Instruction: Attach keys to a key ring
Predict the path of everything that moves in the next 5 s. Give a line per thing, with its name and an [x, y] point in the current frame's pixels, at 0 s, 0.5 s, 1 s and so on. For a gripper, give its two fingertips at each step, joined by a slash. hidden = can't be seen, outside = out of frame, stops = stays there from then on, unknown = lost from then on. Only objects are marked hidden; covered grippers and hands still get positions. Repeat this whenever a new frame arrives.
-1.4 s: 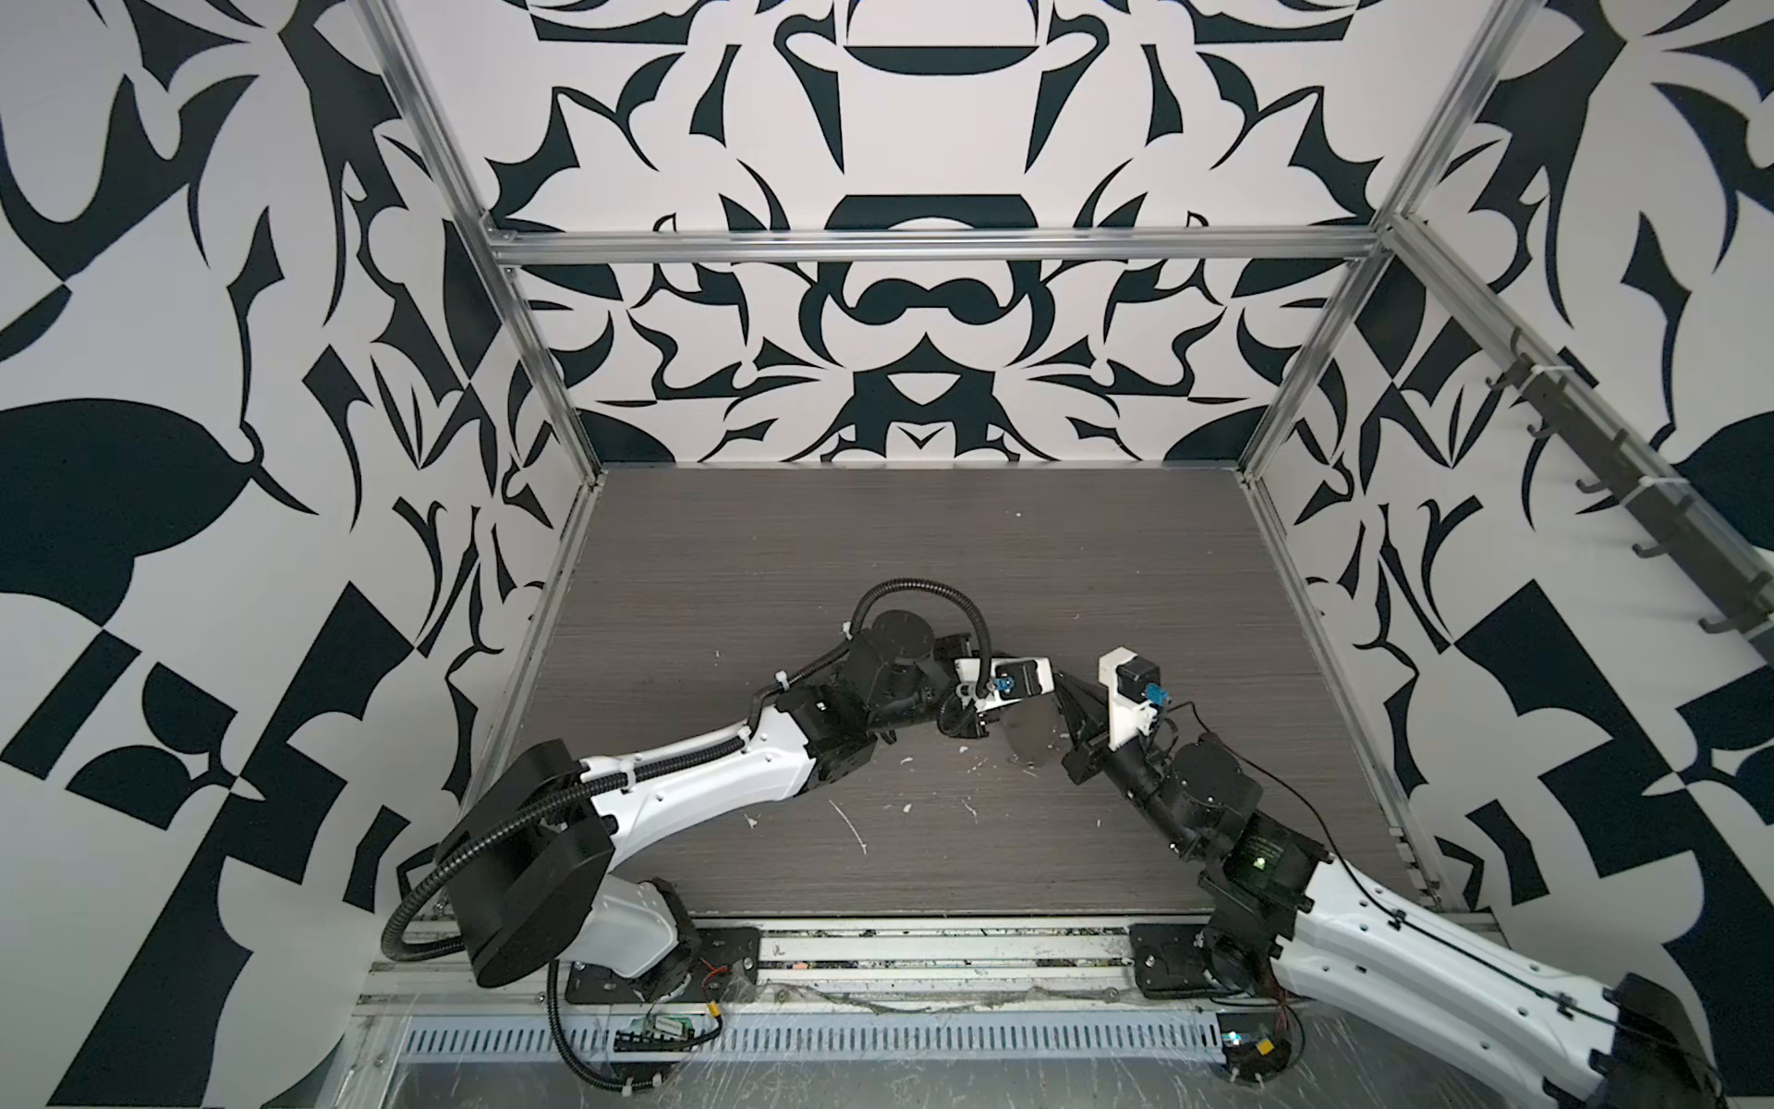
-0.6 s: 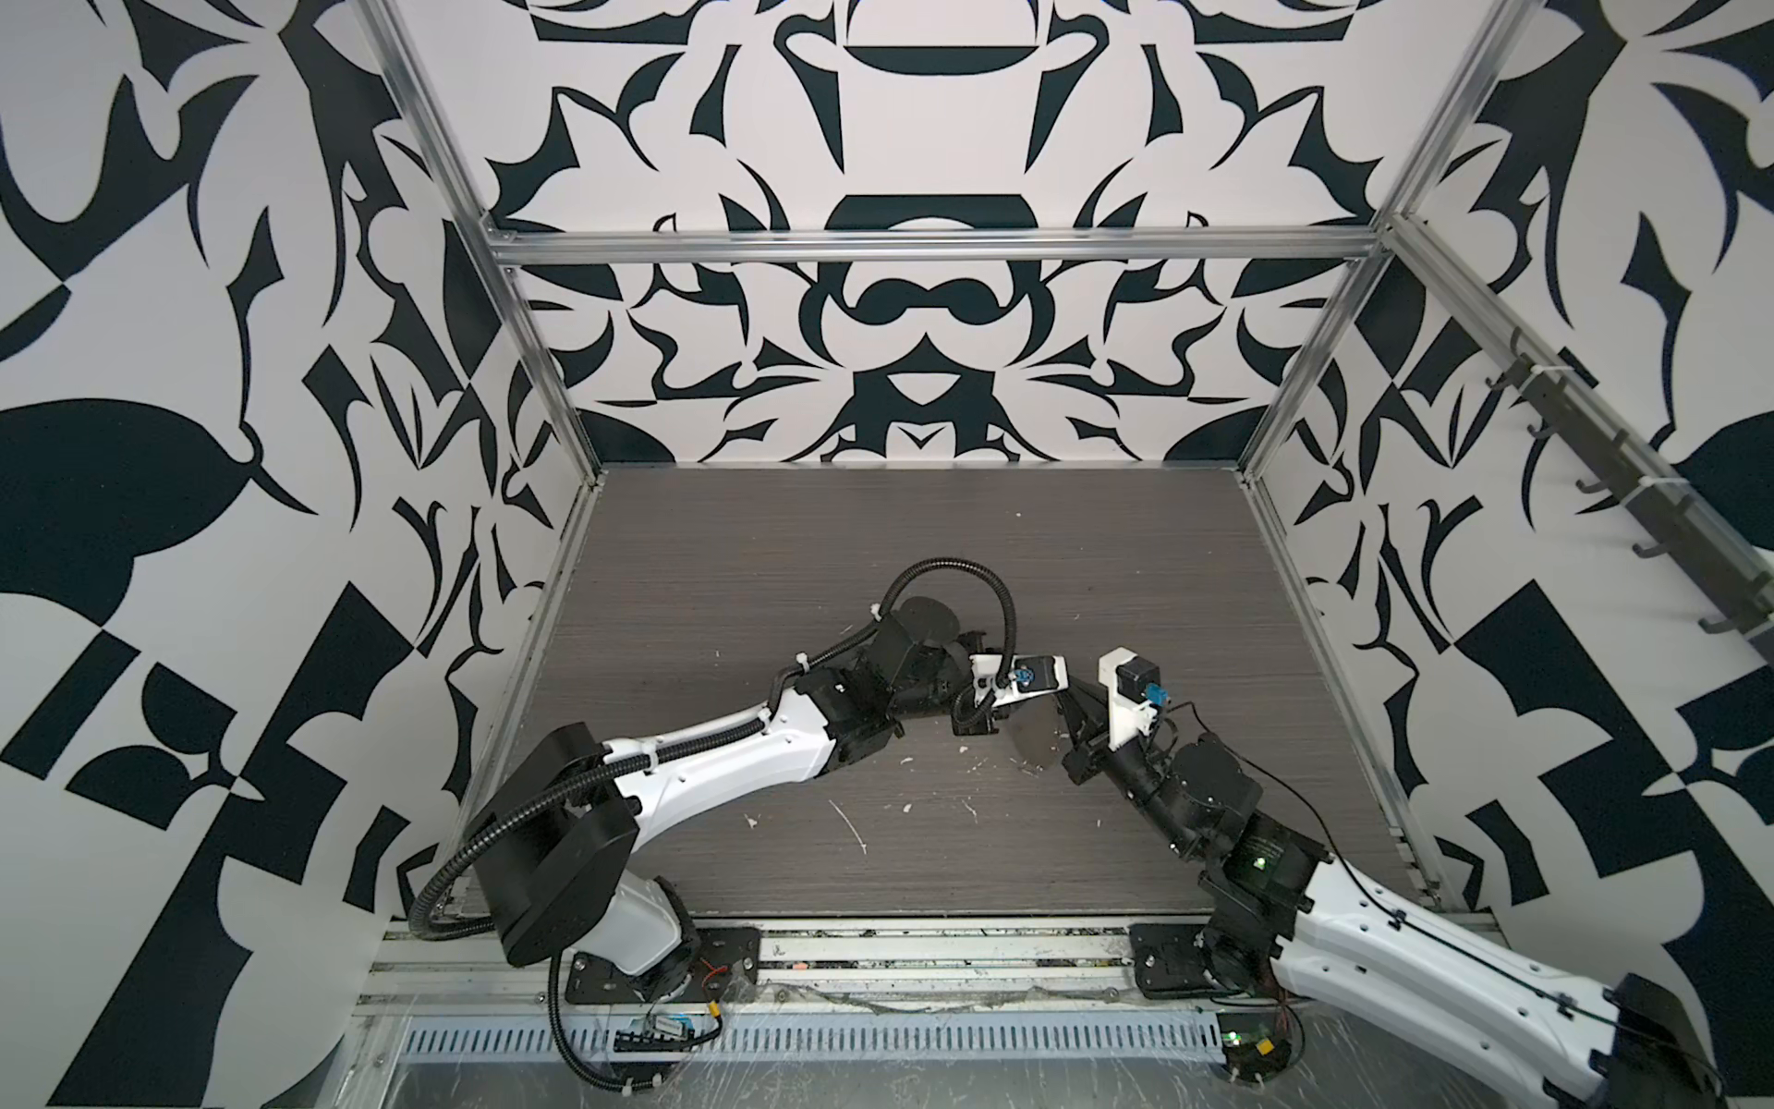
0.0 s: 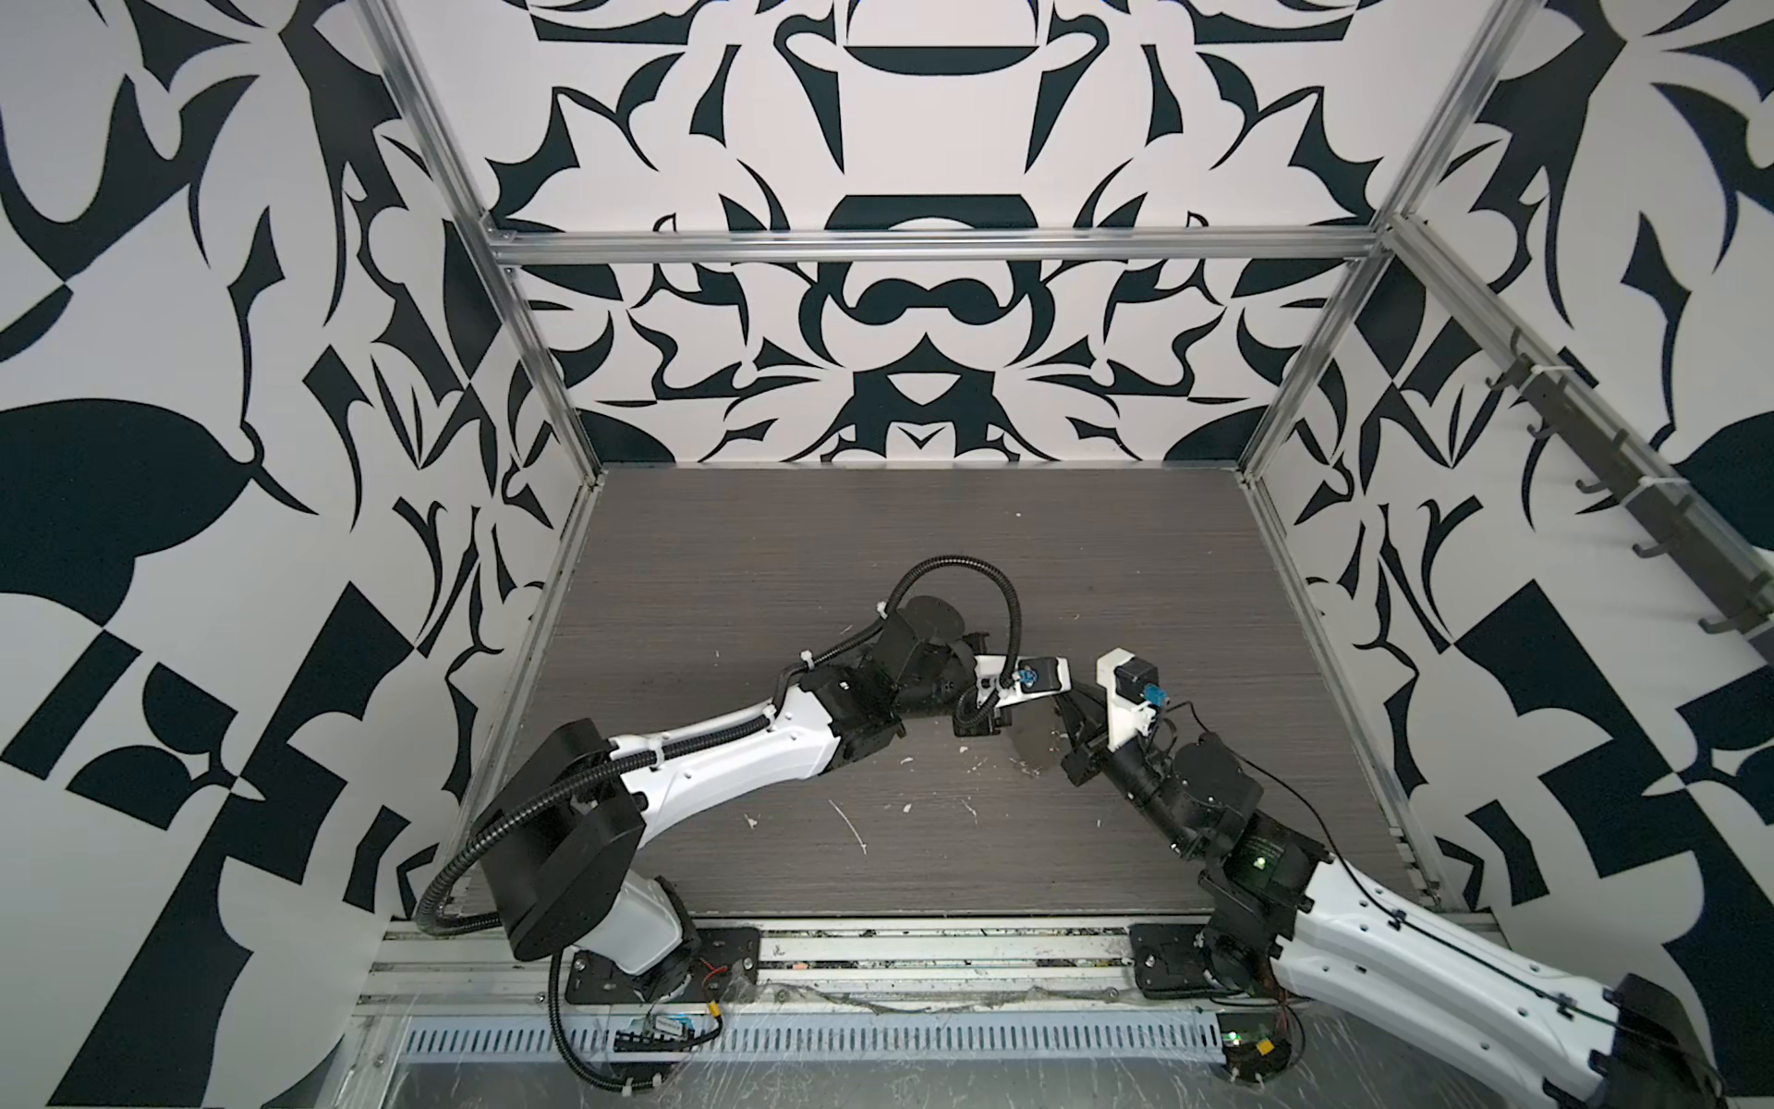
robot's left gripper: [1041, 676]/[1042, 684] [1040, 671]/[1040, 671] [1030, 674]/[1030, 674] [1029, 666]/[1032, 676] [1034, 653]/[1039, 672] [1042, 657]/[1046, 679] [1043, 673]/[1044, 680] [1040, 676]/[1040, 676] [1027, 678]/[1027, 678] [1029, 666]/[1034, 685] [1051, 640]/[1056, 662]

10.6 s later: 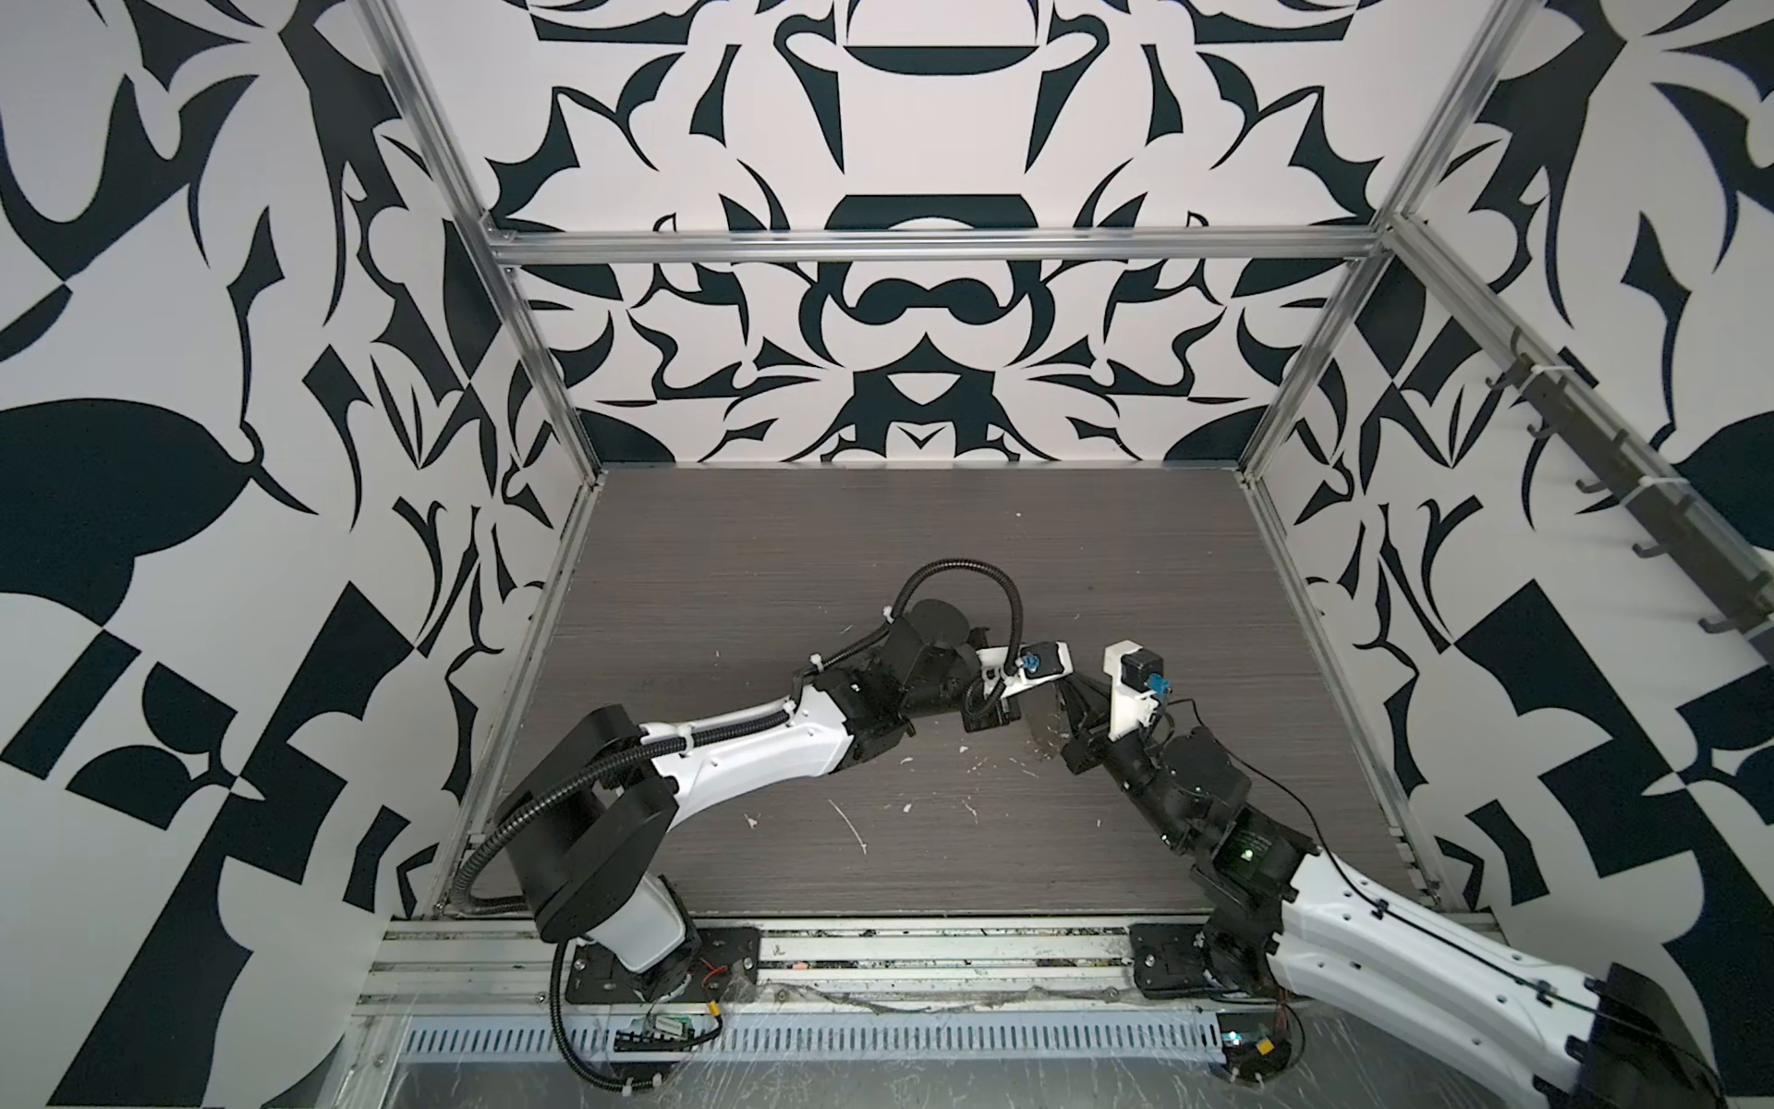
large metal key ring plate: [1045, 715] [1041, 707] [1033, 701] [1015, 690] [1000, 690] [1002, 699] [1006, 710] [1007, 711] [1013, 705] [1018, 698] [1017, 690]
robot's left gripper: [1043, 668]/[1043, 668] [1034, 662]/[1034, 662] [1031, 647]/[1031, 647] [1006, 633]/[1006, 633] [1013, 645]/[1013, 645] [1016, 656]/[1016, 656] [1019, 666]/[1019, 666] [1021, 668]/[1021, 668] [1013, 661]/[1014, 664] [971, 608]/[983, 629] [899, 563]/[916, 579]
robot's right gripper: [1063, 669]/[1063, 669] [1055, 667]/[1056, 666] [1056, 668]/[1070, 662] [1046, 677]/[1059, 669] [1018, 694]/[1032, 682] [1024, 683]/[1040, 673] [1022, 681]/[1036, 670] [1022, 678]/[1024, 676] [1034, 672]/[1036, 671] [1042, 647]/[1045, 646] [1035, 662]/[1038, 661]

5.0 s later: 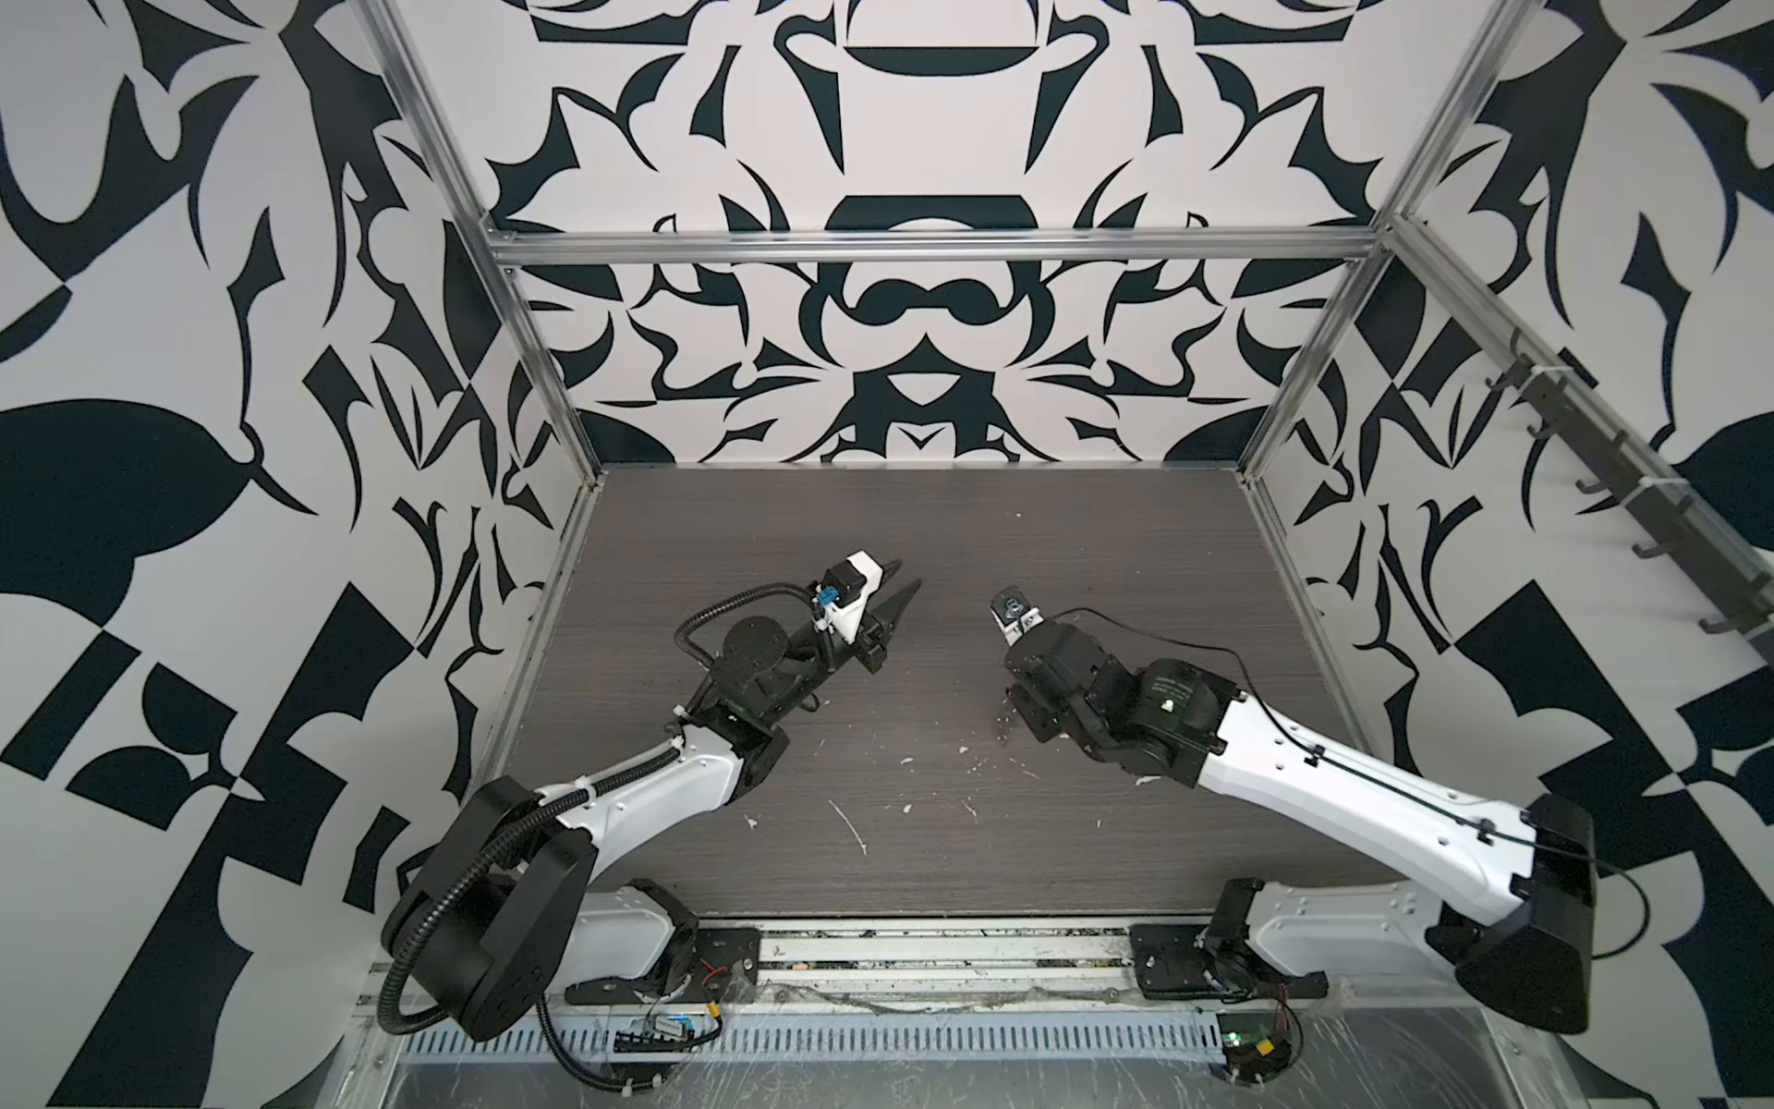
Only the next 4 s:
large metal key ring plate: [1017, 690] [998, 696] [1001, 710] [1003, 690] [984, 682] [962, 704] stops
robot's left gripper: [899, 563]/[916, 579] [876, 553]/[895, 567] [864, 550]/[883, 563] [854, 546]/[874, 559] [846, 547]/[867, 560] [846, 547]/[867, 560] [841, 546]/[867, 562] [733, 562]/[808, 577] [705, 616]/[769, 625]
robot's right gripper: [1035, 662]/[1038, 661] [1033, 647]/[1034, 644] [1035, 648]/[1035, 645] [1027, 644]/[1028, 642] [1026, 644]/[1028, 643] [1039, 707]/[1041, 706] [1008, 730]/[1046, 716] [1072, 599]/[1136, 591] [1133, 637]/[1192, 634]

